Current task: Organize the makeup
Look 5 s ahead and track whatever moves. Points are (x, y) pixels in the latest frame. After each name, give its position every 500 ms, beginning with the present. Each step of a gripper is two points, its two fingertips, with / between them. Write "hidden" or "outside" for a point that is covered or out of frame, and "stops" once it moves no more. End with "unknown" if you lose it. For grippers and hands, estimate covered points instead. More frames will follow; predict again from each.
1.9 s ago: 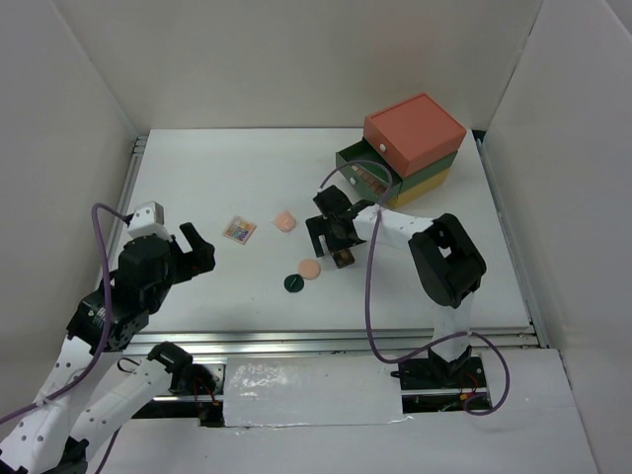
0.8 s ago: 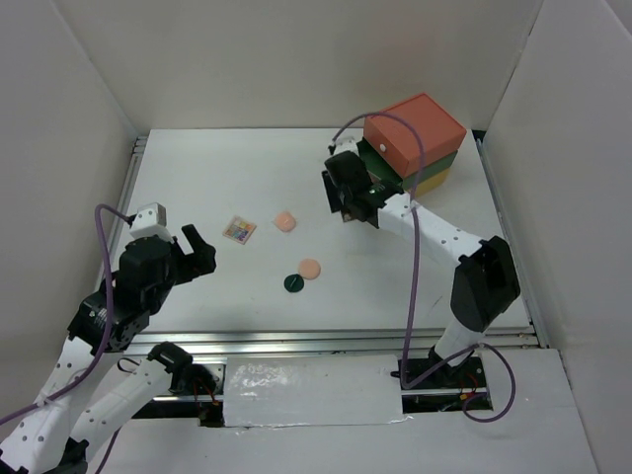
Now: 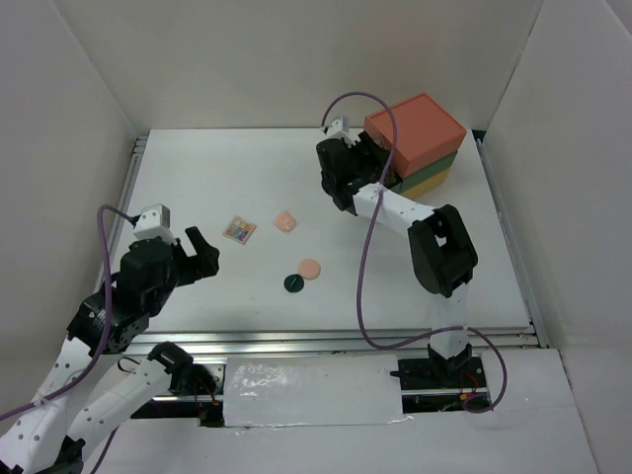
brown eyeshadow palette: (381, 160) (371, 176) stops
colorful square eyeshadow palette: (239, 230) (239, 230) (239, 230) (239, 230) (239, 230) (239, 230) (239, 230) (247, 228) (265, 226) (306, 188) (313, 192)
robot's left gripper: (181, 258)/(216, 250) (181, 257)/(216, 249) (169, 262)/(204, 249) (196, 260)/(227, 242) (227, 238)/(249, 218) (225, 232)/(244, 213) (225, 239)/(243, 218) (225, 239)/(241, 221) (249, 225)/(273, 212) (294, 179)/(320, 173) (299, 183)/(324, 177)
robot's right gripper: (369, 161)/(388, 152) (320, 168)/(347, 156) (234, 215)/(259, 199) (269, 215)/(301, 205) (310, 241)/(342, 232) (309, 262)/(339, 251) (305, 263)/(334, 251) (299, 264)/(327, 252) (308, 256)/(337, 248) (320, 233)/(343, 231) (310, 206)/(325, 206)

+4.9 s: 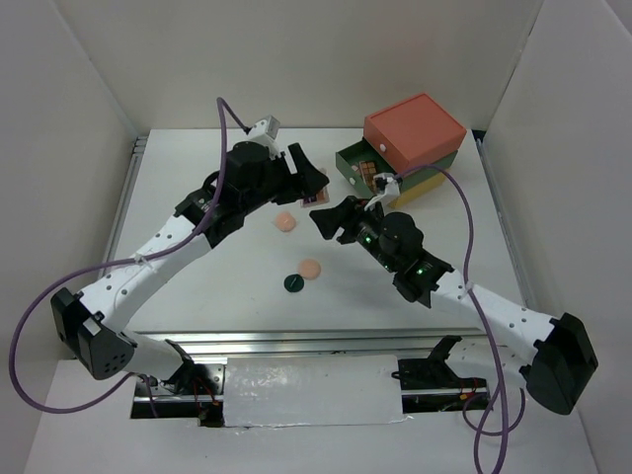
colorful square eyeshadow palette: (314, 192) (306, 192) (302, 192) (302, 192) (353, 143) (364, 142) (364, 149) (363, 158) (360, 164) (361, 165) (364, 169)
robot's left gripper: (300, 184)/(325, 178) (289, 186)/(316, 179) (288, 188)/(314, 182) (276, 171)/(310, 162) (222, 185)/(257, 174) (192, 252)/(228, 253) (170, 267)/(205, 272) (175, 266)/(210, 270) stops
robot's right gripper: (312, 211)/(328, 211) (302, 205)/(318, 203) (298, 193)/(303, 192) (301, 192)/(303, 192) (352, 140)/(354, 140) (365, 143)/(368, 143) (361, 153)/(364, 153) (357, 162)/(364, 161) (361, 157)/(372, 156) (357, 158)/(368, 157) (364, 164)/(373, 164)

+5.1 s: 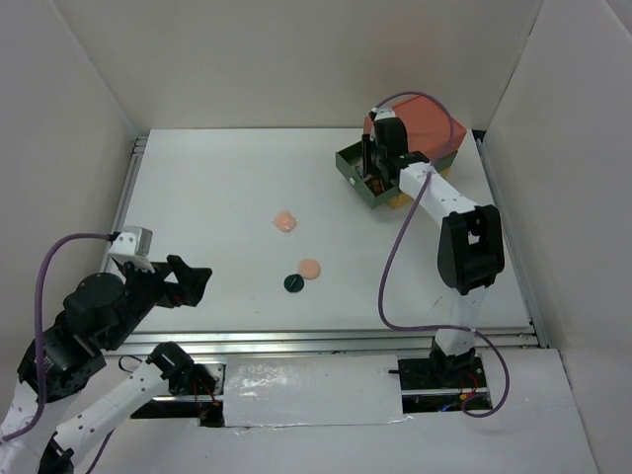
green drawer: (378, 171) (380, 170) (386, 168) (400, 162) (407, 159) stops
robot's right gripper: (366, 165)/(375, 164) (354, 167)/(364, 166) (337, 171)/(337, 171) (361, 175)/(361, 175) (376, 172)/(376, 172) (378, 170)/(378, 170) (357, 199)/(364, 194) (368, 193)/(375, 184) (372, 188)/(379, 179) (374, 185)/(378, 180) (376, 183)/(378, 180)

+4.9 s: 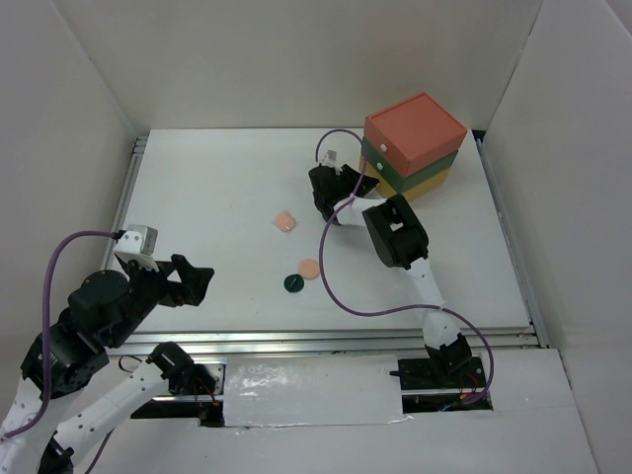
yellow drawer: (403, 173) (403, 173) (403, 173) (403, 173) (403, 173) (403, 173) (403, 173) (400, 174) (394, 176) (389, 177) (387, 178)
robot's right gripper: (376, 183)/(378, 180) (375, 182)/(376, 181) (367, 184)/(367, 184) (369, 186)/(377, 178) (374, 186)/(379, 180) (376, 184)/(379, 180) (377, 181)/(379, 179) (373, 181)/(375, 179) (363, 182)/(364, 180) (348, 191)/(348, 191) (336, 191)/(345, 184)

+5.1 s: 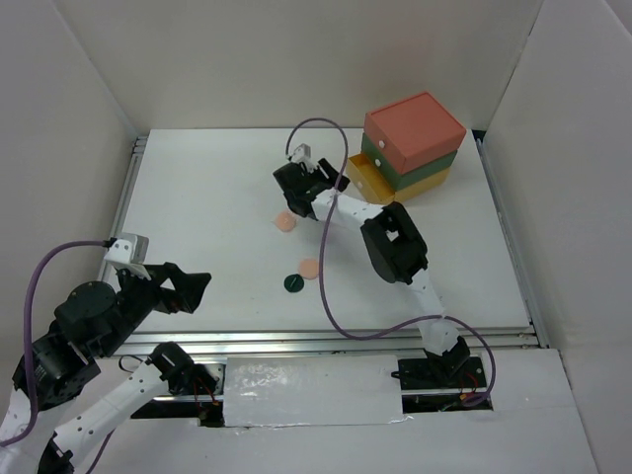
yellow drawer: (387, 178) (387, 178) (387, 178) (382, 179) (374, 182) stops
squarish peach makeup puff: (285, 222) (285, 222) (285, 222) (285, 222) (285, 222) (286, 222) (287, 219) hidden hidden (365, 199) (365, 199)
robot's left gripper: (175, 266)/(209, 273) (175, 266)/(209, 273) (176, 266)/(210, 273) (176, 266)/(210, 273) (176, 266)/(210, 273) (178, 265)/(212, 271) (161, 265)/(197, 260) (173, 262)/(211, 256) (182, 261)/(220, 257) (184, 260)/(222, 258) (188, 260)/(225, 258)
robot's right gripper: (336, 188)/(348, 180) (352, 194)/(372, 187) (352, 197)/(373, 189) (342, 200)/(363, 193) (333, 203)/(355, 196) (278, 204)/(306, 192) (279, 225)/(293, 220) (303, 210)/(306, 209) (357, 188)/(385, 189) (304, 233)/(335, 228) (299, 258)/(320, 255)

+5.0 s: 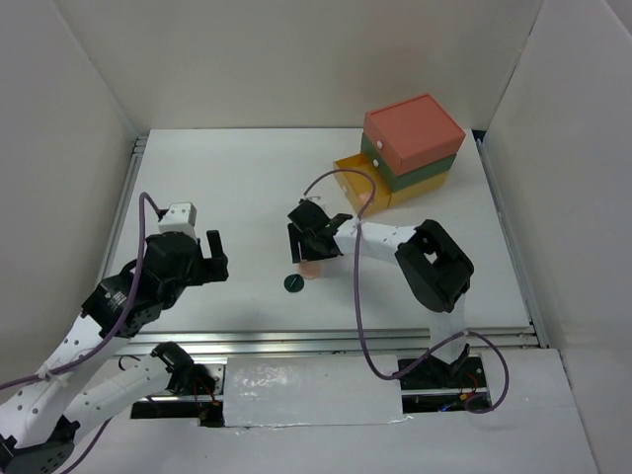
round peach makeup puff: (309, 269) (315, 270) (320, 270) hidden (363, 187) stops
round dark green makeup puff: (293, 283) (293, 283) (293, 283) (293, 283) (293, 283) (293, 283) (294, 283) (297, 280) hidden hidden (360, 181)
robot's left gripper: (188, 260)/(225, 258) (191, 260)/(229, 260) (190, 260)/(227, 259) (188, 259)/(225, 258) (190, 259)/(227, 259) (153, 258)/(191, 245) stops
robot's right gripper: (298, 259)/(320, 256) (307, 267)/(314, 266) (315, 234)/(318, 234) (357, 162)/(369, 163) (327, 193)/(353, 191) (276, 259)/(304, 250) (278, 285)/(300, 277) (295, 282)/(298, 281) (305, 205)/(309, 204) (359, 169)/(369, 169) (338, 172)/(346, 171)

